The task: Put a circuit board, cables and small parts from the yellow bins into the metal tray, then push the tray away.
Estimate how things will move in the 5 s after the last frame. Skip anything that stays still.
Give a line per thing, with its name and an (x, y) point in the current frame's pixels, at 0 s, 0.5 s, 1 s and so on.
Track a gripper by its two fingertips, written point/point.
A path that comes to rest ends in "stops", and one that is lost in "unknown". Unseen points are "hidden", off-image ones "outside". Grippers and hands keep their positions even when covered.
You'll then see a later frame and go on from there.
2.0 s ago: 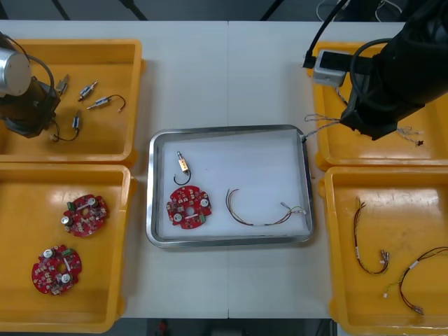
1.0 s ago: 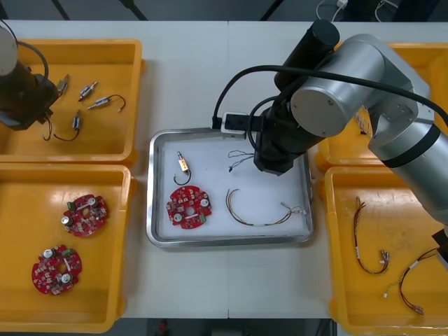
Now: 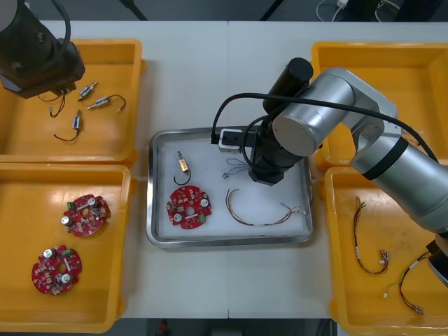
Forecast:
small blue solenoid with wire: (59, 94) (62, 92) (61, 93) (62, 93) (75, 97) (108, 110) (148, 130) hidden hidden hidden hidden
robot's left gripper: (71, 89)/(63, 92) (75, 87)/(66, 90) (74, 88)/(66, 91) (74, 89)/(65, 92) (82, 90)/(74, 93) (122, 109)/(113, 112) (161, 126)/(153, 127) (180, 151)/(172, 153) (195, 151)/(188, 153) (200, 161)/(193, 163) (204, 163)/(197, 165)
robot's right gripper: (254, 173)/(256, 160) (263, 176)/(266, 156) (283, 152)/(294, 132) (331, 136)/(351, 124) (399, 153)/(424, 148) (434, 176)/outside (437, 194)/outside (441, 195)/outside (443, 195)/outside stops

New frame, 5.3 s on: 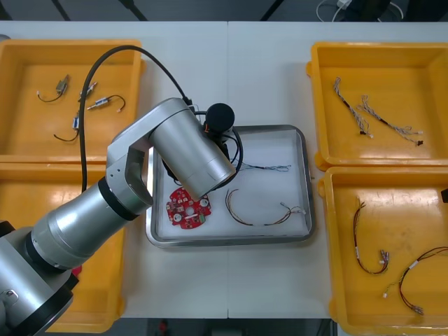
twisted black and white cable: (256, 168) (256, 168) (256, 168) (256, 168) (256, 168) (256, 168) (256, 168) (256, 168) (256, 168) (258, 165) (256, 143)
small blue solenoid with wire: hidden (193, 167) hidden (193, 167) (193, 167) (193, 167) (193, 167) (193, 167) (193, 167) (196, 162) (196, 141)
metal tray: (230, 186) (230, 186) (230, 186) (230, 186) (230, 186) (230, 186) (230, 186) (230, 186) (230, 186) (231, 182) (231, 159)
round red circuit board: (189, 207) (189, 207) (189, 207) (189, 207) (189, 207) (189, 207) (189, 207) (189, 207) (189, 207) (190, 202) (191, 178)
small brass-coloured solenoid with wire: (183, 168) (183, 168) hidden (183, 168) (183, 168) (183, 168) (183, 168) (183, 168) (183, 168) (185, 163) (186, 141)
curved multicoloured cable: (262, 211) (262, 211) (262, 211) (262, 211) (262, 211) (262, 211) (262, 211) (262, 211) (262, 211) (264, 208) (262, 184)
robot's left gripper: (205, 163)/(198, 165) (210, 161)/(193, 165) (205, 159)/(182, 164) (175, 142)/(150, 145) (103, 114)/(75, 115) (34, 138)/(6, 139) (12, 163)/outside (1, 186)/outside outside stops
robot's right gripper: (443, 198)/outside (440, 198)/outside (437, 198)/outside (426, 199)/outside (369, 199)/(390, 188) (313, 213)/(327, 193) (257, 220)/(263, 196) (232, 240)/(234, 216) (228, 252)/(229, 228) (229, 244)/(230, 235) (232, 220)/(232, 213)

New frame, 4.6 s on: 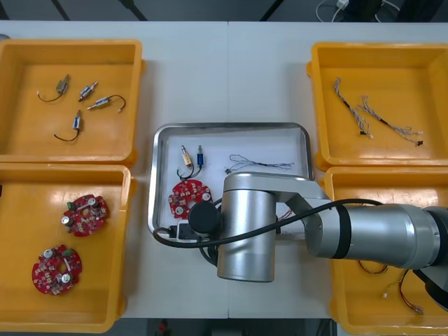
twisted black and white cable: (259, 165) (256, 137) (253, 110) (251, 86) (253, 66) hidden hidden hidden hidden hidden (251, 57)
small blue solenoid with wire: (197, 161) (195, 135) (194, 110) (195, 86) (198, 65) (199, 56) stops
metal tray: (232, 181) (231, 153) (230, 125) (230, 99) (231, 77) (231, 68) stops
round red circuit board: (190, 200) (191, 172) (191, 145) (192, 119) (194, 95) (195, 86) stops
small brass-coloured solenoid with wire: (186, 162) (185, 136) (185, 111) (185, 86) (189, 65) (190, 56) stops
curved multicoloured cable: (264, 207) (262, 178) (260, 148) (258, 121) (259, 100) hidden hidden hidden hidden hidden (255, 90)
robot's right gripper: (230, 241)/(230, 232) (234, 214)/(234, 207) (226, 180)/(226, 174) (230, 140)/(230, 135) (230, 117)/(230, 112) (224, 111)/(224, 106) (229, 115)/(228, 93) (235, 118)/(237, 92) (296, 141)/(313, 121) (384, 155)/(410, 150) (439, 172)/outside

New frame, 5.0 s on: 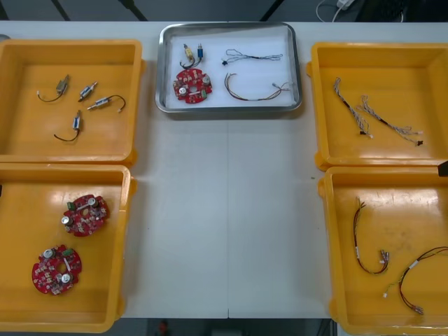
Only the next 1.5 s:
robot's right gripper: (439, 172)/outside (441, 175)/outside (426, 184)/outside (427, 186)/outside

